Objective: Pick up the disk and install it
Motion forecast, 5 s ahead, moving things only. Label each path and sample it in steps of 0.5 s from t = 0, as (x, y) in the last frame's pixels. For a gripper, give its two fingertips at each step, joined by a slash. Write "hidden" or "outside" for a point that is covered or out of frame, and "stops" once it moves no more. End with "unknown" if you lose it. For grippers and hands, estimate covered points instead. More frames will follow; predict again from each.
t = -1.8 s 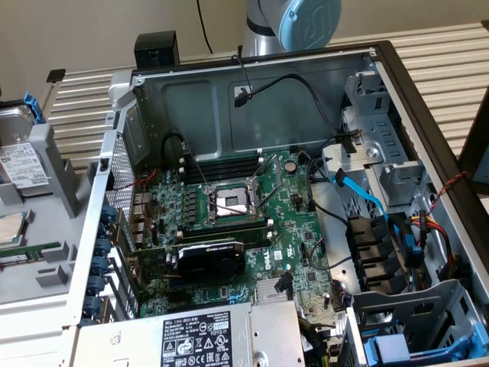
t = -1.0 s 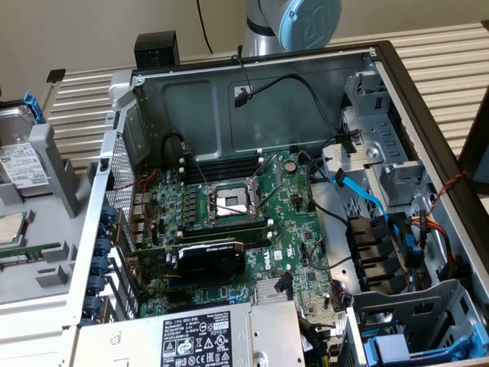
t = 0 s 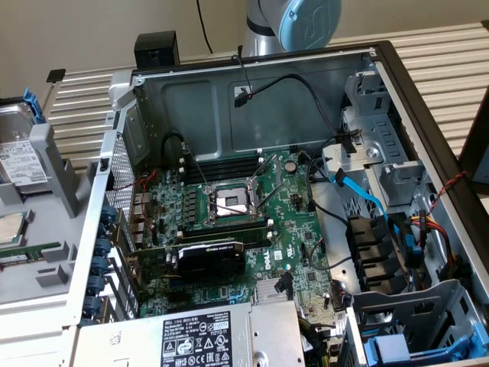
hard disk in blue caddy: (13, 148) (12, 145) (10, 139) (7, 131) (3, 122) (1, 112) (0, 101) (0, 86) (0, 68) (0, 51) (1, 34)

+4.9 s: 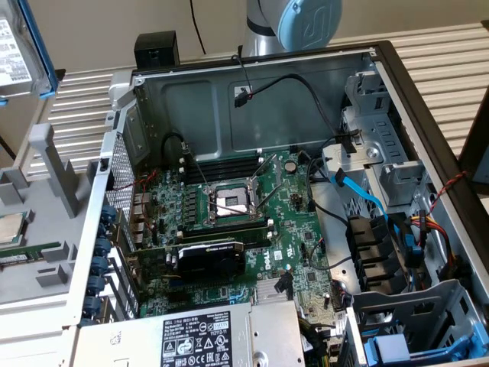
hard disk in blue caddy: (0, 37) (4, 23) (7, 8) (14, 0) (25, 0) (36, 0) (48, 0) (63, 0) (78, 0) (95, 0) (112, 0)

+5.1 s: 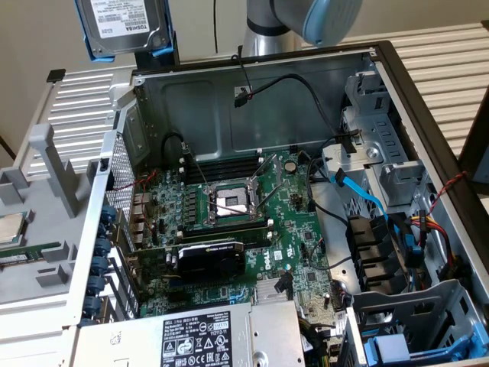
hard disk in blue caddy: (115, 0) (121, 0) (128, 1) (135, 3) (146, 7) (157, 10) (168, 14) (178, 17) (186, 19) (193, 21) (201, 23)

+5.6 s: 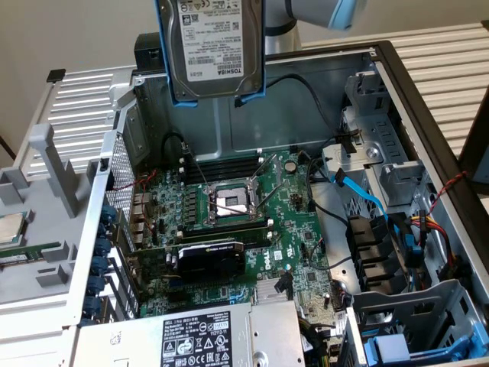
hard disk in blue caddy: (210, 25) (216, 32) (220, 40) (224, 49) (239, 52) (256, 54) (273, 56) (287, 60) (300, 68) (320, 75) (337, 76)
robot gripper: outside outside (187, 13)/(189, 5) (191, 23)/(193, 14) (205, 27)/(207, 18) (222, 29)/(223, 20) (239, 32)/(239, 22) (252, 36)/(251, 26) (265, 44)/(263, 34) (285, 53)/(282, 42) (303, 54)/(299, 43)

